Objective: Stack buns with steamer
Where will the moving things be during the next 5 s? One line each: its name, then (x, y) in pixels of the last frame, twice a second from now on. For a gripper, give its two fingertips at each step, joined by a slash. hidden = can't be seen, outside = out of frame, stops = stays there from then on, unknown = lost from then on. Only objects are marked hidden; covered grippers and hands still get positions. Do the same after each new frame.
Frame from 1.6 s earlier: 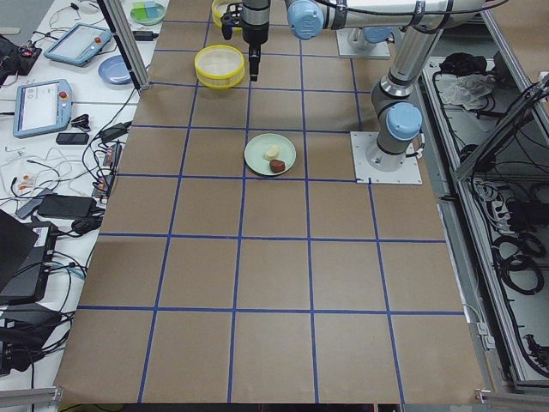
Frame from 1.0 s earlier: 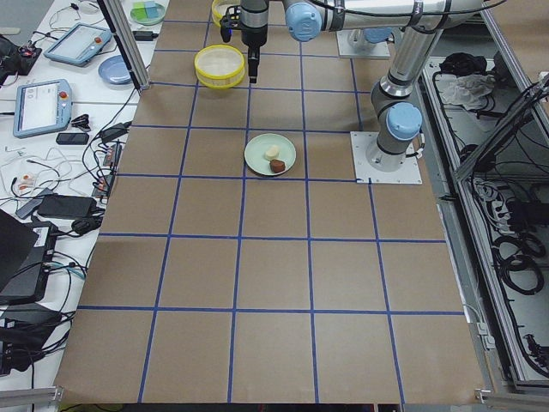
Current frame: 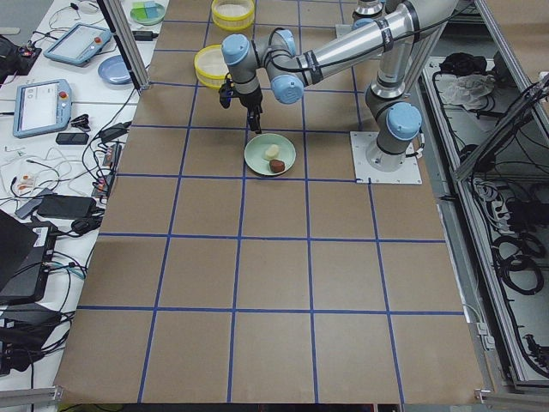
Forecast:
white bun: (272, 152) (272, 152) (272, 152) (263, 147) (250, 141) hidden hidden hidden hidden hidden hidden
robot's left gripper: (261, 137)/(262, 118) (268, 153)/(269, 135) (271, 159)/(271, 144) (266, 153)/(267, 151) (241, 133)/(241, 132) (216, 86)/(216, 85) (213, 61)/(213, 60) (218, 65)/(218, 64) (219, 69)/(218, 61) (218, 65)/(213, 45) (215, 84)/(216, 64)
robot's right gripper: outside outside outside outside (232, 2)/outside (235, 1)/outside outside outside outside outside (227, 4)/(227, 3)

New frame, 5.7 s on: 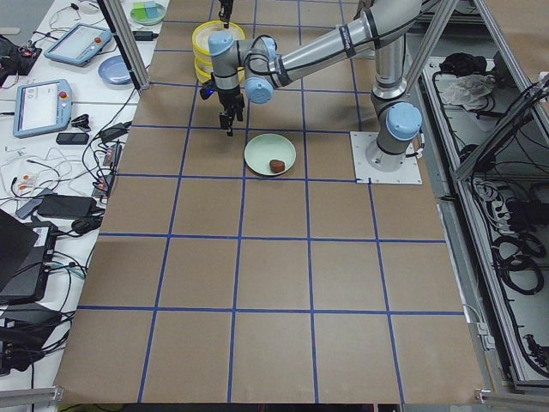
brown bun: (277, 166) (277, 166) (277, 166) (277, 166) (277, 166) (276, 166) (264, 159) (247, 136) (224, 97) (219, 65) (217, 49)
yellow steamer tray: (218, 43) (218, 46) (218, 48) (218, 51) stops
robot's left gripper: (231, 134)/(240, 121) (260, 165)/(270, 148) (275, 167)/(283, 148) (273, 171)/(282, 153) (273, 173)/(281, 156) (272, 171)/(277, 161) (264, 162)/(265, 160) (243, 143)/(244, 141) (221, 95)/(221, 93) (214, 54)/(214, 52) (218, 48)/(218, 46)
robot's right gripper: (227, 29)/(228, 28) (226, 34)/(227, 33) (225, 37)/(226, 36) (226, 37)/(226, 36) (225, 38)/(226, 36) (225, 39)/(226, 38) (226, 40)/(227, 39) (226, 40)/(228, 38) (229, 26)/(233, 18) outside outside

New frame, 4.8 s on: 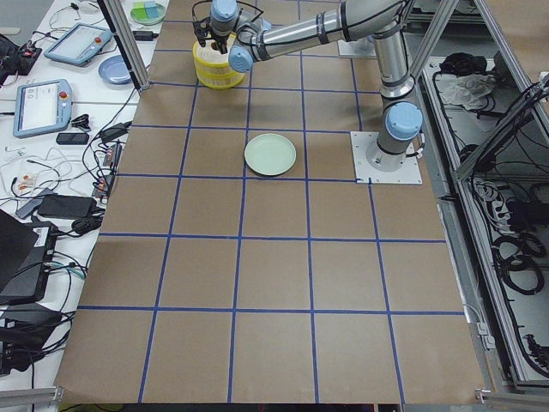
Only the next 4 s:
brown bun: (218, 46) (215, 54) (214, 60) stops
robot's left gripper: (218, 48)/(218, 45) (218, 54)/(215, 46) (216, 53)/(209, 31) (213, 67)/(214, 47) (227, 77)/(233, 60) (246, 82)/(251, 65) stops

